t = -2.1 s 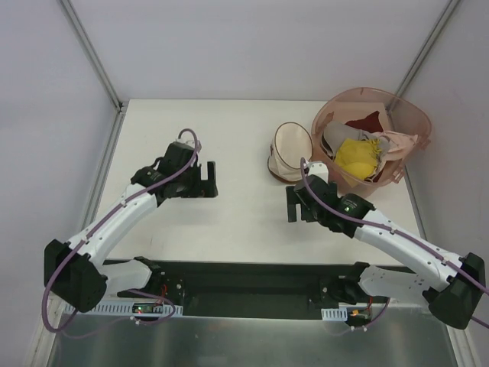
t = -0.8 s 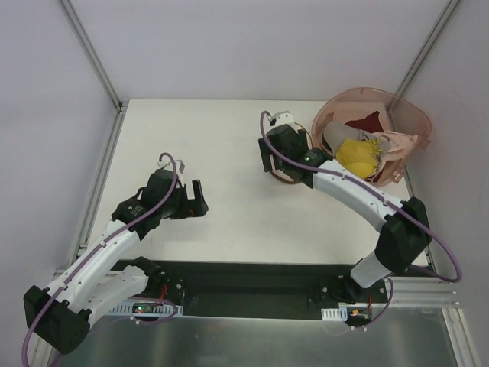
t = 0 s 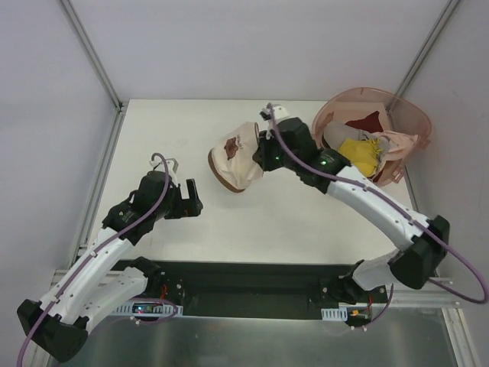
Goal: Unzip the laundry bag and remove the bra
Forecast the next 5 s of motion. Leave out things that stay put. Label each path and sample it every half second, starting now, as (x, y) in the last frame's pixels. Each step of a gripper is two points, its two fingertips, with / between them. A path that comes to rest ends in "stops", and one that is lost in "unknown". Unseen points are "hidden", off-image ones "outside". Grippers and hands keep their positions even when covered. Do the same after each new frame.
cream laundry bag with brown trim: (237, 157) (251, 173) (251, 176) (240, 175) (244, 165) (244, 165) (240, 165) (234, 172) (236, 185) (233, 190) (232, 189)
robot's left gripper: (175, 206)/(202, 204) (166, 200)/(194, 199) (165, 204)/(193, 203) (164, 205)/(192, 205) (170, 201)/(197, 203) (180, 194)/(207, 197) (176, 191)/(203, 193) (187, 193)/(213, 198) (197, 186)/(216, 187) (210, 191)/(222, 189) (215, 194)/(223, 191)
robot's right gripper: (256, 156)/(257, 156) (261, 180)/(284, 182) (248, 175)/(268, 171) (244, 177)/(244, 177) (262, 178)/(286, 170) (251, 194)/(275, 194) (251, 174)/(251, 174) (245, 172)/(246, 171) (256, 186)/(256, 186) stops

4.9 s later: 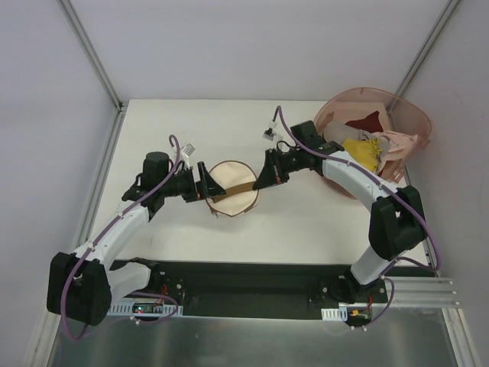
cream laundry bag with brown trim: (233, 189) (227, 187) (221, 185) (216, 184) (215, 186) (225, 177) (227, 177) (225, 180) (226, 178) (226, 179) (230, 185)
robot's left gripper: (213, 194)/(226, 190) (217, 189)/(217, 189) (213, 183)/(213, 182) (208, 184)/(209, 183) (209, 186)/(209, 185) (202, 194)/(212, 179) (215, 201)/(228, 205) (219, 195)/(232, 200) (226, 190)/(236, 194) (230, 190)/(230, 191) (217, 186)/(217, 186)
robot's right gripper: (254, 188)/(254, 188) (262, 179)/(275, 178) (263, 196)/(280, 188) (237, 188)/(254, 193) (222, 185)/(230, 190) (235, 179)/(235, 179) (242, 181)/(242, 181) (240, 181)/(240, 181) (240, 179)/(240, 180) (240, 179)/(240, 179) (248, 186)/(248, 187)

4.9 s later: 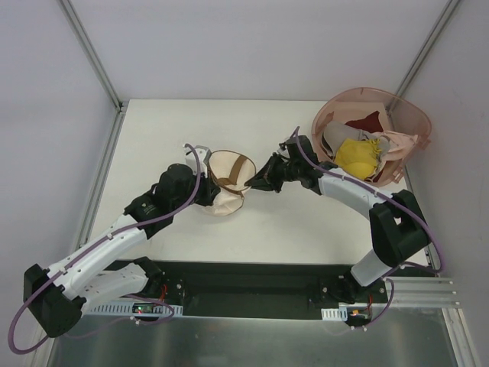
cream laundry bag with brown trim: (228, 183) (245, 192) (258, 191) (256, 195) (256, 196) (254, 198) (253, 199) (256, 199) (256, 201) (253, 202) (250, 203)
robot's left gripper: (219, 187)/(220, 187) (207, 185)/(208, 185) (214, 190)/(215, 190) (216, 190)/(216, 190) (222, 193)/(223, 193) (243, 198)/(247, 200) (264, 195)/(266, 196) (262, 198)/(269, 201) (266, 198)/(269, 199) (264, 198)/(264, 198) (255, 192)/(255, 192)
robot's right gripper: (246, 185)/(246, 185) (267, 189)/(267, 190) (272, 182)/(292, 177) (266, 206)/(283, 195) (264, 196)/(265, 196) (265, 199)/(265, 199) (266, 200)/(267, 200) (269, 202)/(269, 202) (269, 202)/(269, 202) (267, 203)/(268, 203) (264, 203)/(264, 203)

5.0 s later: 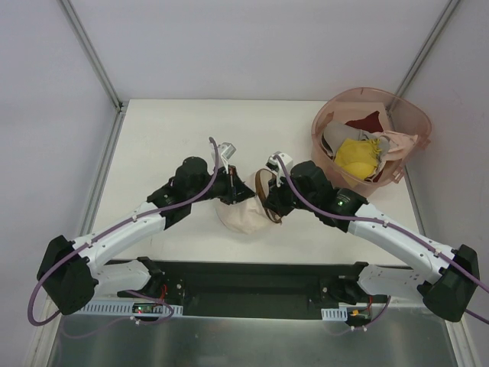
cream laundry bag with brown trim: (250, 203) (248, 212) (249, 216) (248, 216) (246, 218) (243, 218) (242, 219) (242, 219) (246, 216) (258, 205) (252, 208)
robot's left gripper: (254, 191)/(254, 191) (249, 180)/(250, 180) (238, 193)/(248, 203) (245, 207)/(251, 214) (246, 207)/(248, 209) (245, 205)/(246, 206) (246, 204)/(248, 207) (250, 204)/(250, 205) (245, 198)/(246, 198) (240, 200)/(249, 202) (252, 197)/(258, 199)
robot's right gripper: (264, 204)/(264, 203) (264, 214)/(264, 214) (262, 214)/(262, 214) (258, 215)/(258, 215) (257, 215)/(257, 215) (256, 214)/(256, 214) (255, 215)/(255, 215) (255, 214)/(255, 214) (257, 212)/(257, 212) (265, 204)/(265, 203) (262, 205)/(263, 205)

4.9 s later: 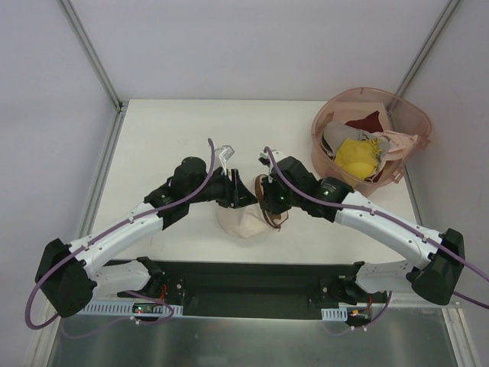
robot's left gripper: (251, 197)/(258, 199) (258, 194)/(263, 196) (255, 192)/(260, 196) (252, 196)/(256, 200) (251, 199)/(256, 203) (255, 200)/(257, 202) (256, 199)/(256, 199) (251, 195)/(252, 195) (253, 195)/(255, 197) (255, 197)/(256, 197) (248, 188)/(248, 188)

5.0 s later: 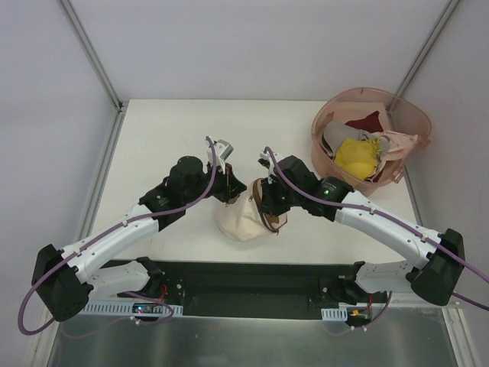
robot's left gripper: (247, 186)/(247, 186) (243, 190)/(253, 199) (250, 201)/(257, 207) (251, 200)/(257, 206) (253, 198)/(259, 204) (251, 195)/(259, 202) (255, 197)/(258, 200) (254, 197)/(254, 197) (246, 190)/(246, 191) (240, 189)/(247, 196) (247, 200)/(256, 213)

